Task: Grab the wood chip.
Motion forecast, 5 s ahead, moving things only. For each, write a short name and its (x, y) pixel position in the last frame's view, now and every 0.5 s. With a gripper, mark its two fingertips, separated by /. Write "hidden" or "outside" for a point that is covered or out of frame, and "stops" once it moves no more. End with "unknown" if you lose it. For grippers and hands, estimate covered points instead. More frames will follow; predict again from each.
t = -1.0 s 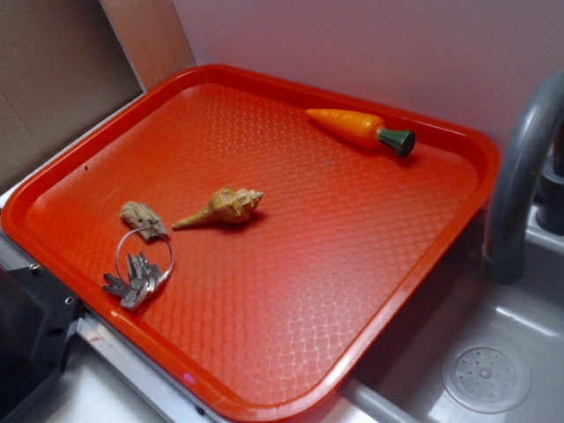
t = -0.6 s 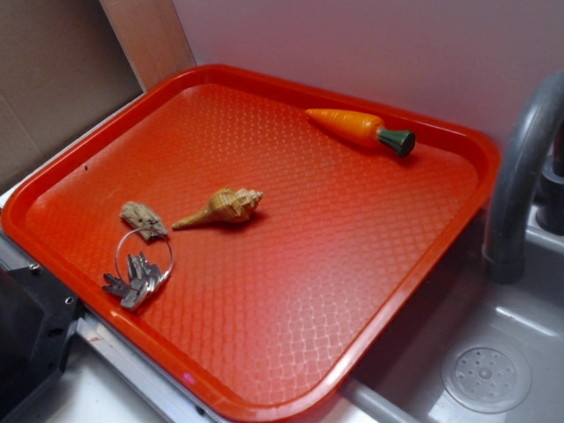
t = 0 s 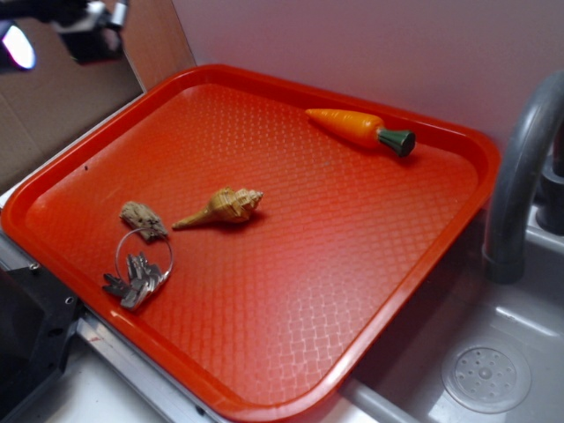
wood chip: (144, 220) (144, 220) (144, 221) (145, 221) (141, 213) (139, 205) (142, 205) (142, 205) (142, 205) (143, 207) (152, 206)
robot's right gripper: (46, 59)/(117, 52) (103, 146)/(169, 124) (135, 224)/(194, 193) (153, 236)/(196, 214) (158, 233)/(191, 217) (114, 110)/(131, 107) outside (93, 108)/(146, 91) (122, 179)/(179, 158) (143, 207)/(200, 182) (162, 209)/(221, 190)

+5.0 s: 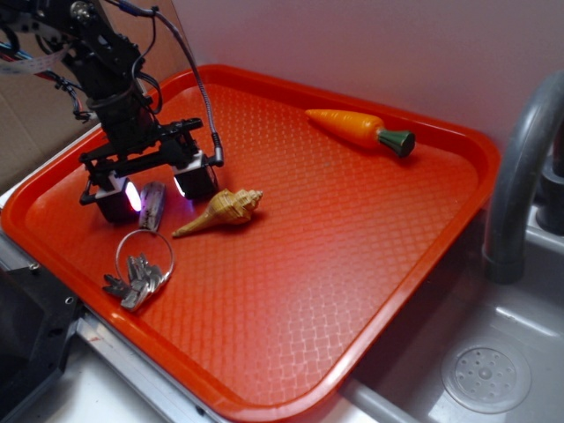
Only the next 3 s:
wood chip: (152, 206) (155, 207) (158, 207) (150, 188) (138, 155) (101, 93) (75, 17)
robot's right gripper: (162, 209)/(221, 190) (175, 210)/(213, 197) (177, 211)/(210, 200) (176, 210)/(210, 199) (158, 152)/(190, 151) (127, 82)/(156, 81) outside

